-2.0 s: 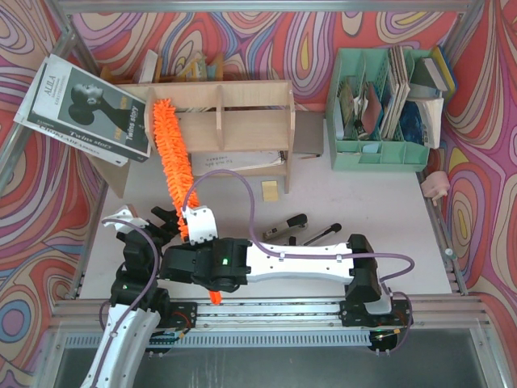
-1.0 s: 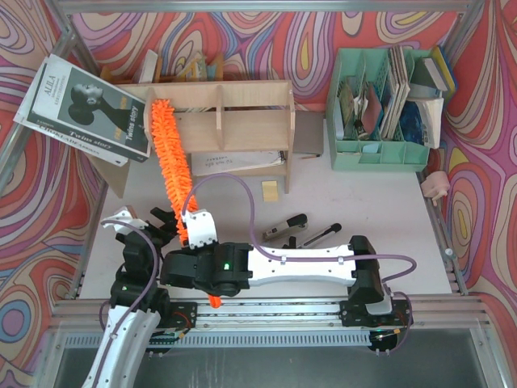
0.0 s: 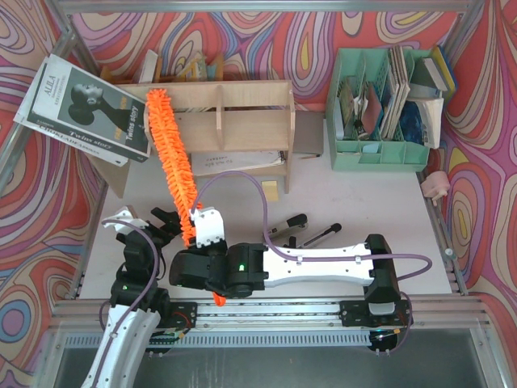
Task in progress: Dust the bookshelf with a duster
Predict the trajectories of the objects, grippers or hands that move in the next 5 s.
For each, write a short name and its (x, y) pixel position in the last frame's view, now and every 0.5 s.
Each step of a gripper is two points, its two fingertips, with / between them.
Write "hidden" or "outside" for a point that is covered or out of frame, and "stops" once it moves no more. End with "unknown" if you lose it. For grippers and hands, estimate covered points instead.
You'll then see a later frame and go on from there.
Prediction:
orange fluffy duster: (179, 177) (203, 175) (208, 181) (179, 184) (202, 180) (211, 154) (232, 156) (235, 163) (235, 170) (239, 173) (234, 175)
robot's right gripper: (200, 260)/(209, 257) (226, 257)/(235, 256) (214, 260)/(223, 258) (195, 264)/(203, 261) (214, 257)/(223, 256) (220, 247)/(229, 245) (239, 247)/(248, 245) (240, 251)/(249, 250) (234, 255)/(242, 254) (251, 257)/(259, 257) (234, 259)/(243, 258)

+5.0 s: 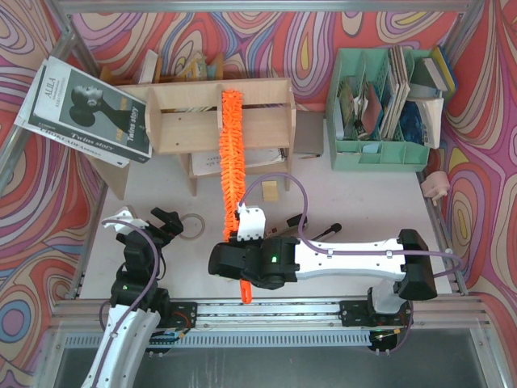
orange fluffy duster: (233, 175) (251, 177) (238, 180) (266, 173) (272, 166) (271, 166) (274, 171) (266, 172) (252, 169) (269, 177) (256, 174)
robot's right gripper: (234, 259)/(243, 258) (264, 258)/(273, 259) (242, 262)/(250, 261) (268, 255)/(277, 255) (267, 248)/(276, 248) (266, 254)/(275, 254) (272, 248)/(280, 249) (268, 251)/(276, 251) (245, 254)/(254, 252) (269, 258)/(278, 258) (262, 256)/(270, 254)

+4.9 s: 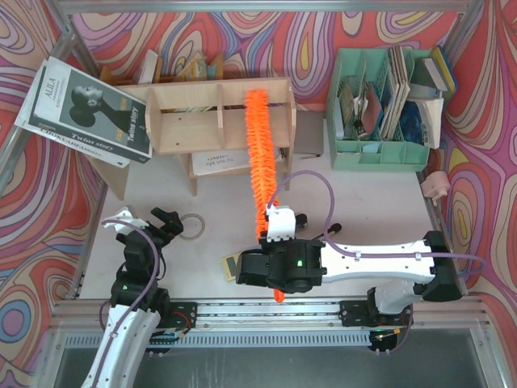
orange fluffy duster: (263, 175) (212, 174) (205, 208) (219, 215) (221, 214) (226, 226) (228, 223) (245, 210) (272, 199) (244, 186) (225, 188)
robot's left gripper: (153, 227)/(175, 212) (153, 227)/(175, 212) (153, 227)/(175, 212) (153, 226)/(175, 212) (153, 227)/(175, 213) (153, 227)/(175, 213) (154, 227)/(176, 213) (154, 227)/(176, 213) (154, 227)/(176, 213) (154, 228)/(176, 214) (166, 221)/(187, 209)
robot's right gripper: (268, 255)/(277, 254) (244, 258)/(252, 254) (264, 276)/(271, 271) (276, 286)/(282, 281) (276, 283)/(282, 278) (279, 290)/(285, 285) (278, 287)/(284, 282) (290, 284)/(297, 280) (301, 279)/(309, 277) (270, 269)/(278, 267) (247, 265)/(254, 262)

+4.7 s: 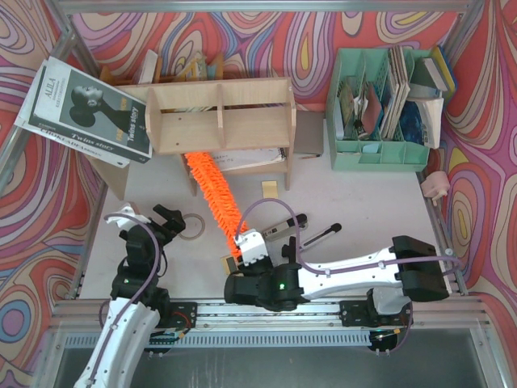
orange fluffy duster: (216, 191) (232, 186) (246, 181) (256, 177) (240, 179) (228, 180) (236, 179) (251, 176) (280, 177) (273, 177) (236, 177)
robot's left gripper: (157, 226)/(179, 211) (169, 218)/(190, 206) (168, 201)/(190, 188) (160, 198)/(188, 189) (154, 199)/(182, 190) (147, 201)/(175, 191) stops
robot's right gripper: (250, 269)/(258, 265) (253, 260)/(260, 258) (258, 254)/(266, 253) (264, 252)/(272, 251) (266, 252)/(274, 251) (242, 257)/(249, 254) (268, 251)/(276, 251) (262, 251)/(270, 250) (282, 251)/(290, 252) (279, 251)/(287, 251) (254, 254)/(261, 251)

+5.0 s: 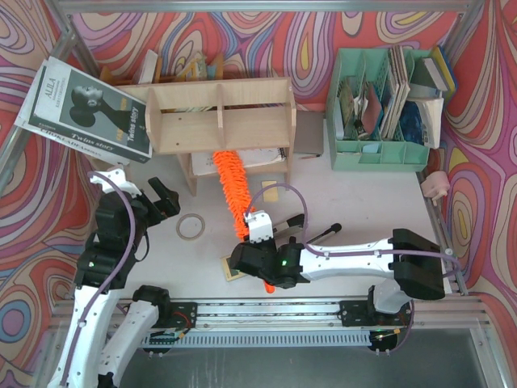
orange fluffy duster: (233, 177) (229, 178) (225, 179) (251, 175) (249, 173) (247, 173) (247, 171) (221, 176) (239, 174) (226, 177) (215, 185)
robot's right gripper: (253, 254)/(261, 251) (266, 248)/(274, 247) (249, 252)/(256, 249) (264, 248)/(272, 247) (261, 248)/(269, 247) (253, 249)/(261, 246) (270, 245)/(277, 244) (243, 252)/(250, 249) (259, 249)/(266, 247) (252, 250)/(260, 247) (242, 257)/(249, 253)

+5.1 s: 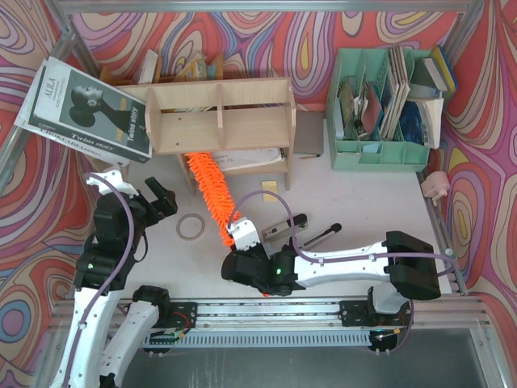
orange fluffy duster: (213, 188) (250, 186) (252, 188) (224, 202) (226, 225) (238, 235) (242, 232) (257, 221) (253, 215) (262, 214) (271, 214)
robot's right gripper: (243, 258)/(250, 255) (259, 263)/(266, 260) (280, 259)/(288, 257) (257, 270)/(263, 265) (272, 293)/(278, 288) (283, 300)/(290, 295) (285, 298)/(291, 294) (281, 287)/(288, 283) (294, 283)/(301, 281) (287, 284)/(294, 282) (297, 283)/(305, 282)

